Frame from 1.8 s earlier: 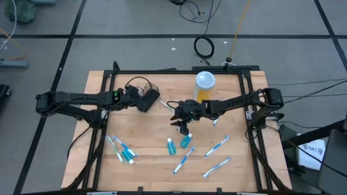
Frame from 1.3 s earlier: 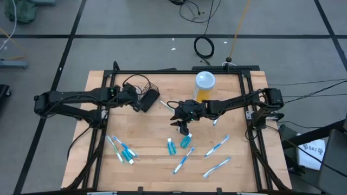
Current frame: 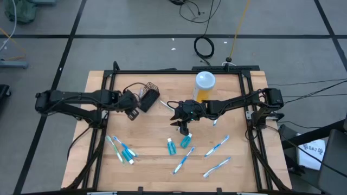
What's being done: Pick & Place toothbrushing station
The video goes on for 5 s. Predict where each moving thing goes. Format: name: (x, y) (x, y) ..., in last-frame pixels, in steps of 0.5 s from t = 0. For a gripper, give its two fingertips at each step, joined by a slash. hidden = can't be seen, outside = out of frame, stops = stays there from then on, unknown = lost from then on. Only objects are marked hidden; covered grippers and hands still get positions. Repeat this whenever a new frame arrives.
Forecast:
green and white toothbrush: (170, 108) (170, 108) (170, 108) (170, 108) (170, 108) (170, 108) (170, 108) (171, 109) (170, 112) (166, 119) (164, 137)
robot's left gripper: (129, 104)/(133, 108) (133, 110)/(136, 114) (146, 123)/(148, 128) (150, 123)/(151, 129) (150, 123)/(151, 129) (150, 123)/(151, 128) (151, 121)/(152, 127) (150, 121)/(151, 127) (151, 121)/(152, 127) (160, 125)/(161, 130) (161, 125)/(162, 129)
robot's right gripper: (170, 124)/(170, 120) (170, 118)/(171, 114) (170, 118)/(171, 114) (170, 118)/(171, 114) (175, 114)/(177, 110) (172, 114)/(174, 111) (174, 113)/(176, 109) (176, 115)/(177, 112) (176, 116)/(176, 116) (174, 120)/(174, 120) (169, 132)/(168, 132)

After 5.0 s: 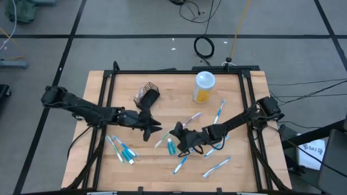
green and white toothbrush: (164, 138) (163, 134) (163, 134) (163, 135) (161, 132) (156, 128) (150, 117) (141, 105) (140, 101) (141, 95) (143, 95)
robot's left gripper: (161, 125)/(162, 129) (168, 132)/(169, 136) (168, 134)/(168, 135) (168, 134)/(168, 135) (166, 131)/(166, 132) (162, 126)/(162, 126) (160, 119)/(160, 120) (151, 103)/(151, 103) (146, 96)/(146, 96) (147, 90)/(147, 91) (146, 89)/(146, 90)
robot's right gripper: (169, 132)/(169, 132) (166, 131)/(166, 131) (166, 131)/(166, 131) (166, 132)/(166, 131) (167, 130)/(166, 129) (167, 125)/(167, 124) (168, 120)/(168, 118) (173, 111)/(174, 110) stops

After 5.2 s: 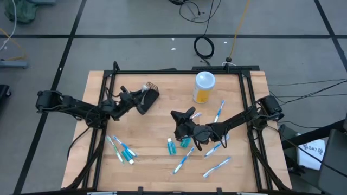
green and white toothbrush: (144, 95) (148, 96) (152, 96) (153, 96) (153, 96) (149, 99) (147, 100) (147, 99) (148, 97) (151, 92) (149, 94)
robot's left gripper: (146, 90)/(146, 90) (146, 91)/(147, 92) (146, 90)/(147, 91) (153, 93)/(155, 96) (158, 90)/(161, 96) (158, 90)/(160, 96) (156, 91)/(159, 96) (156, 91)/(157, 94) (157, 91)/(157, 91) (156, 85)/(156, 85) (155, 90)/(155, 90)
robot's right gripper: (171, 112)/(172, 111) (171, 112)/(172, 111) (171, 112)/(172, 111) (169, 106)/(170, 104) (172, 102)/(172, 101) (183, 107)/(183, 107) stops

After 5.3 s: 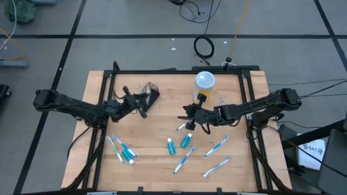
green and white toothbrush: (148, 97) (145, 97) (142, 97) (142, 99) (141, 99) (144, 100) stops
robot's left gripper: (149, 93)/(150, 93) (143, 92)/(143, 92) (143, 95)/(144, 95) (143, 96)/(143, 96) (141, 97)/(142, 97) (141, 95)/(144, 98) (145, 93)/(148, 97) (155, 94)/(157, 99) (149, 95)/(151, 100) (143, 97)/(145, 102) (143, 92)/(146, 96)
robot's right gripper: (184, 107)/(184, 106) (184, 106)/(184, 106) (184, 106)/(184, 106) (184, 106)/(184, 106) (184, 106)/(184, 106) (184, 106)/(184, 105) (181, 112)/(183, 107) (180, 117)/(181, 111) (193, 117)/(195, 113) (215, 114)/(220, 113) (217, 105)/(221, 105)

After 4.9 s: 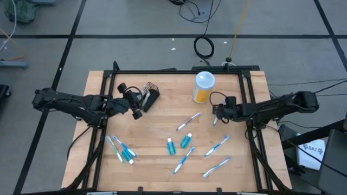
blue and white toothbrush: (219, 113) (219, 111) (220, 113) (209, 115) (192, 121) (177, 124) (172, 125) (170, 125) (169, 125) (164, 114) (152, 87)
robot's left gripper: (143, 93)/(145, 97) (144, 90)/(147, 95) (144, 90)/(147, 95) (145, 91)/(147, 96) (147, 96)/(149, 101) (157, 114)/(157, 120) (168, 121)/(167, 127) (169, 122)/(169, 127) (169, 123)/(169, 125) (165, 116)/(165, 118) (150, 77)/(151, 79)
robot's right gripper: (218, 105)/(222, 105) (217, 106)/(220, 105) (217, 109)/(217, 109) (204, 110)/(204, 110) (191, 114)/(191, 114) (168, 126)/(168, 126) (168, 122)/(168, 122) (169, 124)/(169, 124) (169, 124)/(169, 123) (173, 122)/(174, 118) (176, 120)/(177, 116)

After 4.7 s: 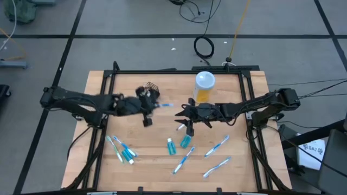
blue and white toothbrush: (162, 106) (146, 75) (147, 78) (147, 81) (147, 84) (147, 86) stops
robot's left gripper: (159, 103)/(159, 104) (144, 72)/(145, 73) (142, 73)/(143, 74) (143, 76)/(144, 77) (146, 80)/(147, 82) (146, 80)/(147, 82) (148, 79)/(149, 81) (146, 76)/(147, 82) (149, 73)/(150, 81) (144, 78)/(146, 87) (142, 103)/(144, 111)
robot's right gripper: (175, 120)/(175, 116) (176, 120)/(177, 116) (176, 120)/(177, 116) (176, 120)/(177, 116) (176, 120)/(177, 116) (176, 120)/(177, 116) (176, 120)/(177, 116) (176, 120)/(177, 116) (178, 121)/(178, 117) (177, 119)/(177, 115) (175, 113)/(176, 106)

